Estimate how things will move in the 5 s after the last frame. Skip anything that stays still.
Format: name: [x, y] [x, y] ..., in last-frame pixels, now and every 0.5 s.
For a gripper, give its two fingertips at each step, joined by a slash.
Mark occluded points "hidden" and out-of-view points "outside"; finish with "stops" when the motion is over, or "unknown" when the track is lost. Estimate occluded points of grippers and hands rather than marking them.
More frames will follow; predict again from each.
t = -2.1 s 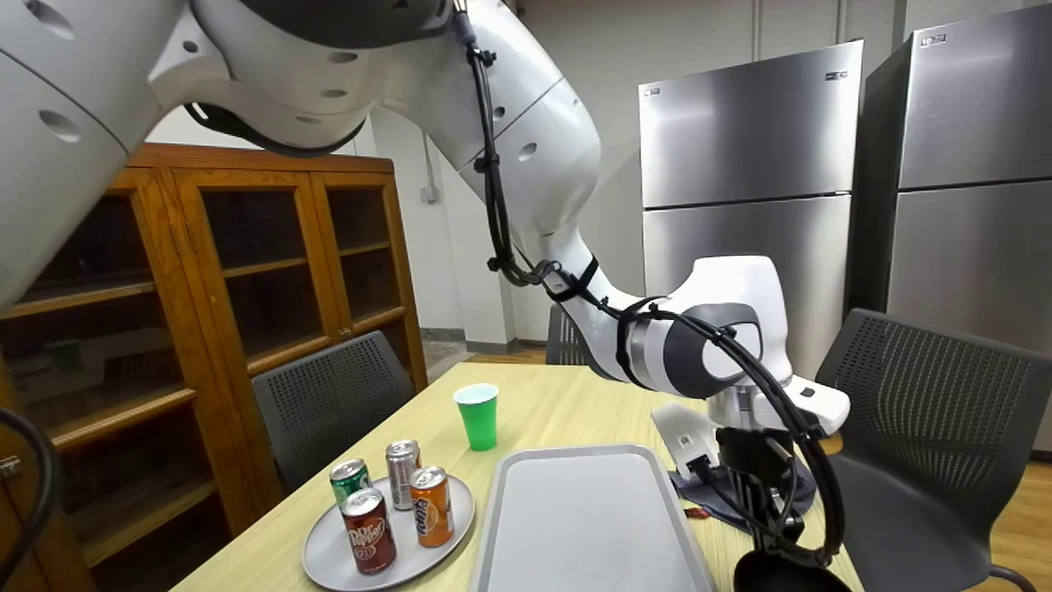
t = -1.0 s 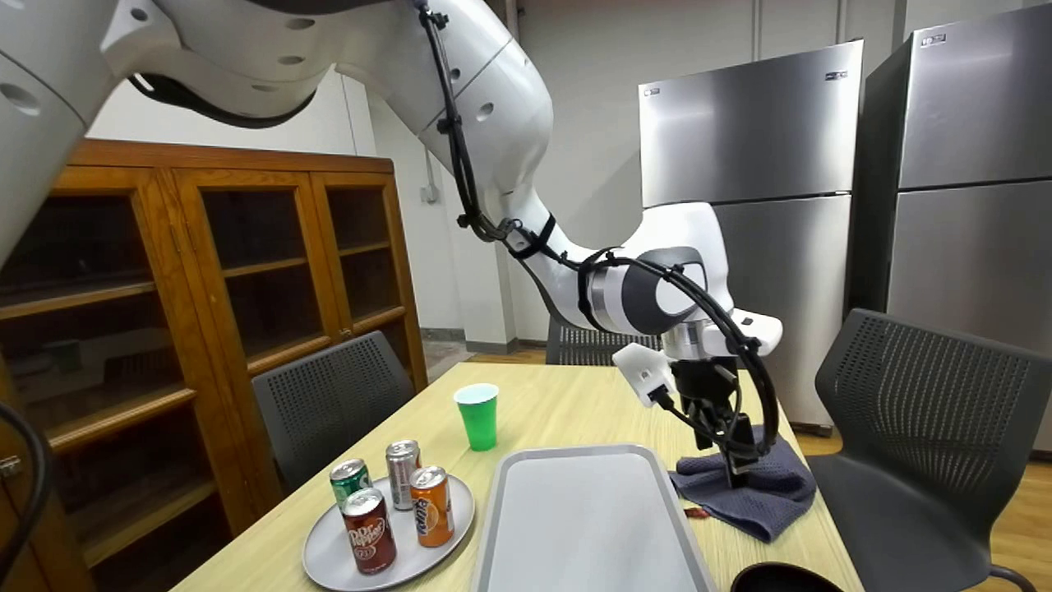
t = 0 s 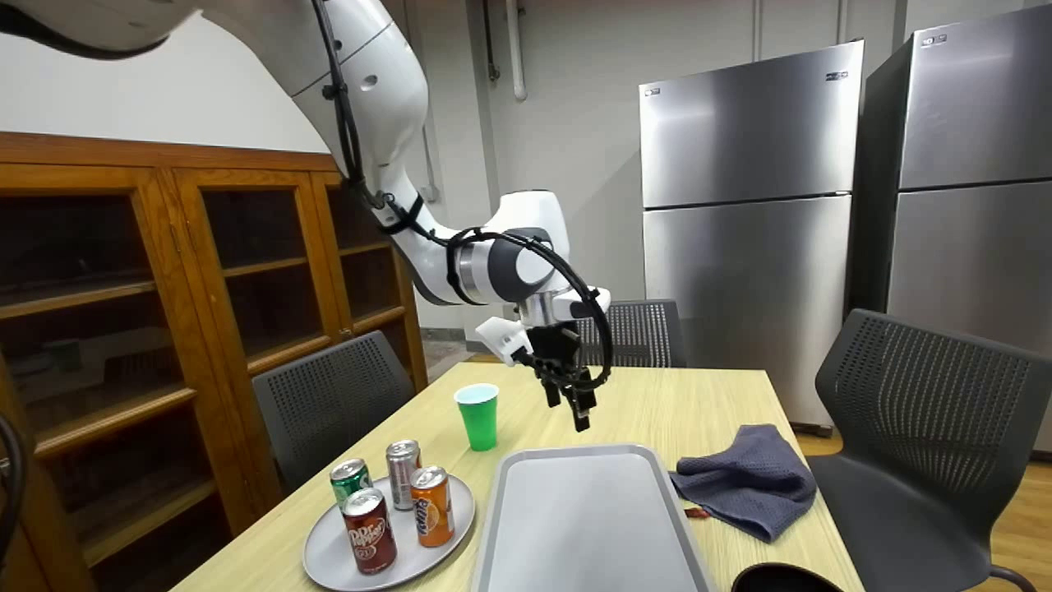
silver soda can: [404, 475] [404, 475] [404, 475] [404, 475] [404, 475] [404, 475] [404, 475] [404, 475] [404, 475] [410, 462] [434, 436]
gripper: [586, 428]/[557, 407] [514, 414]/[484, 398] [450, 410]/[419, 397] [406, 413]/[370, 404] [407, 424]/[366, 420] [421, 431]/[379, 430] [421, 450]/[379, 448] [423, 453]/[381, 452] [422, 455]/[389, 455] [425, 446]/[397, 446] [443, 415]/[416, 414]

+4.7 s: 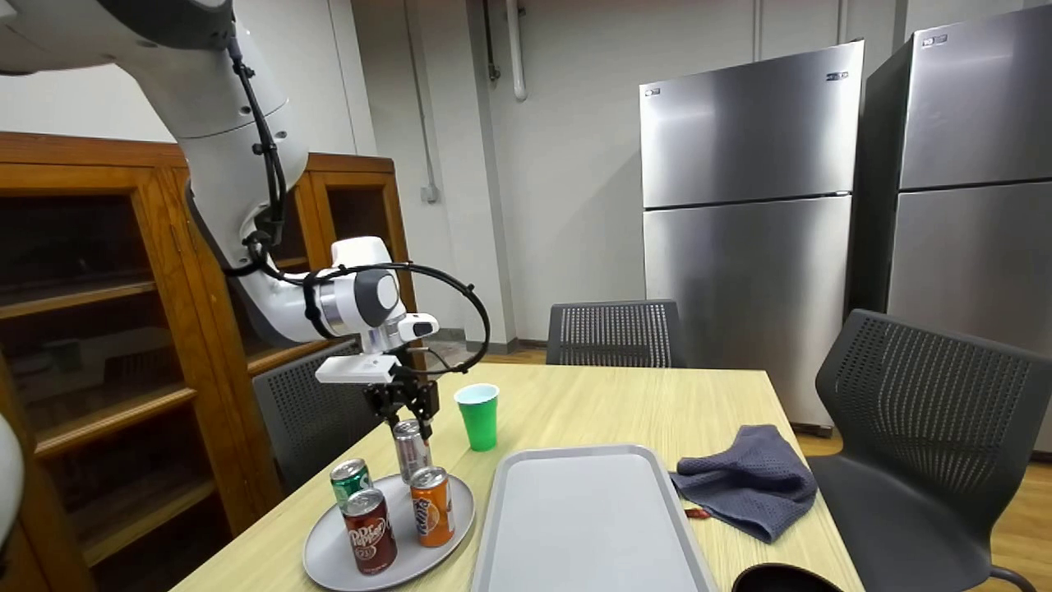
silver soda can: [413, 454] [445, 428] [503, 428] [554, 434] [598, 448] [614, 454] stops
gripper: [428, 435]/[400, 435] [458, 409]/[431, 409] [519, 410]/[490, 409] [571, 418]/[541, 415] [615, 435]/[585, 430] [631, 441]/[601, 435] [640, 421]/[597, 414] [615, 397]/[573, 392] [560, 390]/[521, 385] [511, 417]/[471, 410] [471, 452]/[429, 443]

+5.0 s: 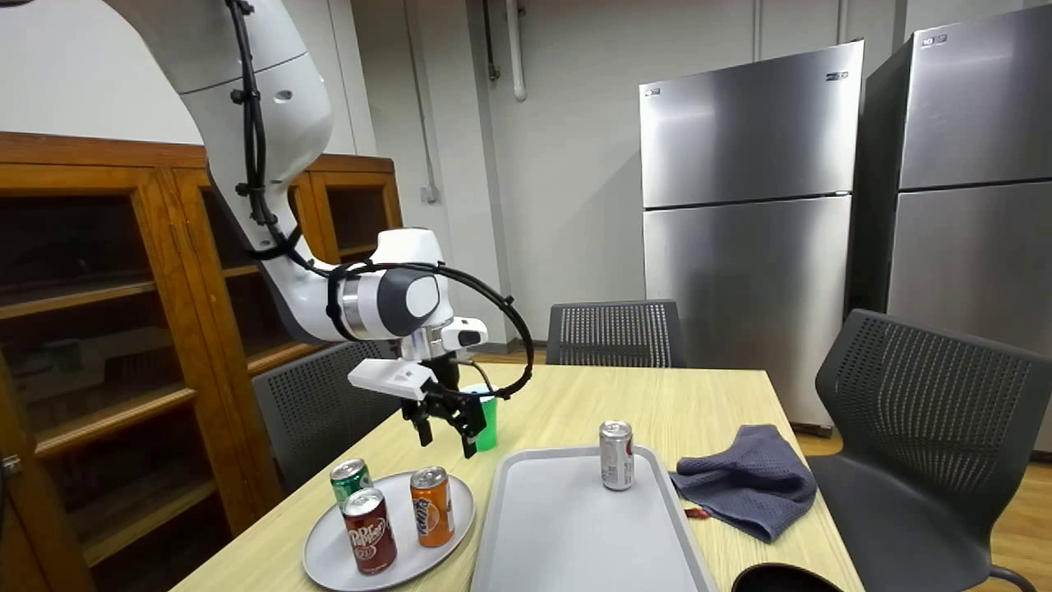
orange Fanta can: [432, 507] [432, 507] [432, 507] [432, 507] [434, 507] [458, 478] [491, 450] [529, 441] [547, 447] stops
gripper: [471, 452]/[429, 443] [454, 471]/[410, 462] [451, 477]/[407, 468] [451, 483]/[405, 475] [444, 491]/[413, 485] [459, 465]/[429, 460] [502, 434]/[472, 430] [545, 426]/[515, 423] [559, 434]/[529, 432] [568, 424]/[526, 422] [556, 402]/[512, 402]

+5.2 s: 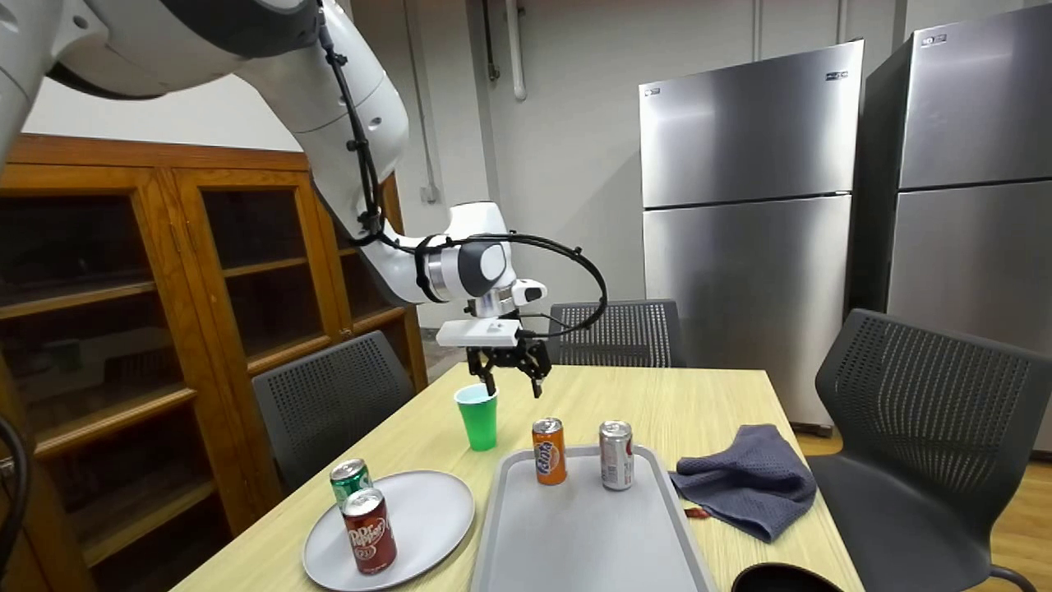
green Sprite can: [355, 495] [355, 495] [355, 495] [355, 495] [355, 495] [355, 495] [355, 495] [357, 493] [362, 487] [390, 455] [452, 443]
gripper: [538, 394]/[495, 394] [477, 382]/[433, 385] [402, 389]/[355, 395] [366, 407]/[316, 416] [368, 430]/[317, 440] [371, 451]/[319, 460] [376, 468]/[325, 476] [373, 477]/[331, 483] [375, 475]/[341, 479] [402, 442]/[370, 446] [464, 430]/[433, 432]

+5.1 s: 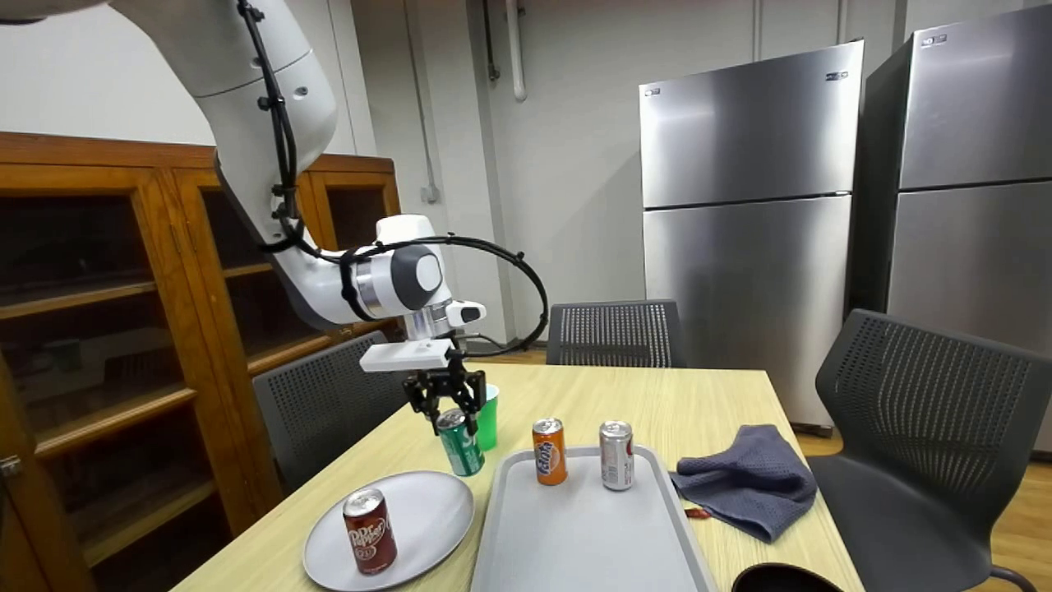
green Sprite can: [460, 442] [515, 451] [563, 466] [595, 494] [606, 510] [611, 522] [616, 534] stops
gripper: [473, 431]/[442, 432] [530, 439]/[497, 438] [576, 455]/[542, 451] [612, 486]/[577, 475] [625, 513]/[591, 496] [631, 523]/[592, 502] [641, 495]/[590, 471] [608, 436]/[559, 423] [533, 408]/[488, 403] [456, 409]/[412, 407] [421, 432]/[375, 431]

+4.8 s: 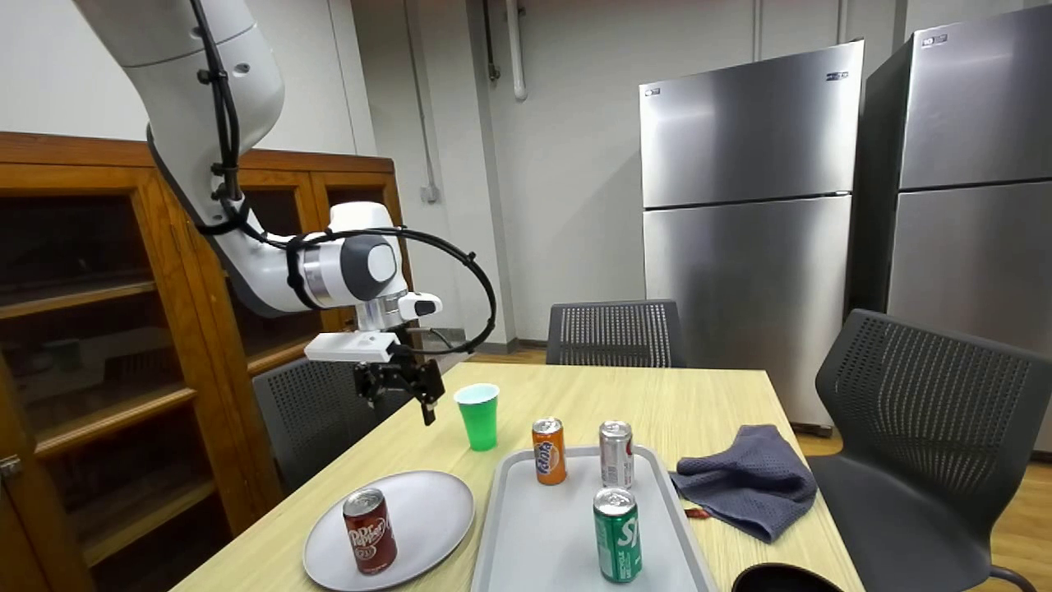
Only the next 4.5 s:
dark red Dr Pepper can: [370, 531] [370, 531] [370, 531] [370, 531] [370, 531] [370, 531] [371, 530] [389, 512] [446, 479] [509, 479]
gripper: [431, 420]/[385, 419] [411, 452]/[363, 451] [400, 473]/[352, 471] [391, 489]/[346, 484] [389, 502]/[348, 493] [387, 510]/[347, 501] [384, 516]/[358, 510] [397, 496]/[371, 489] [459, 465]/[431, 459] [531, 467]/[499, 459]

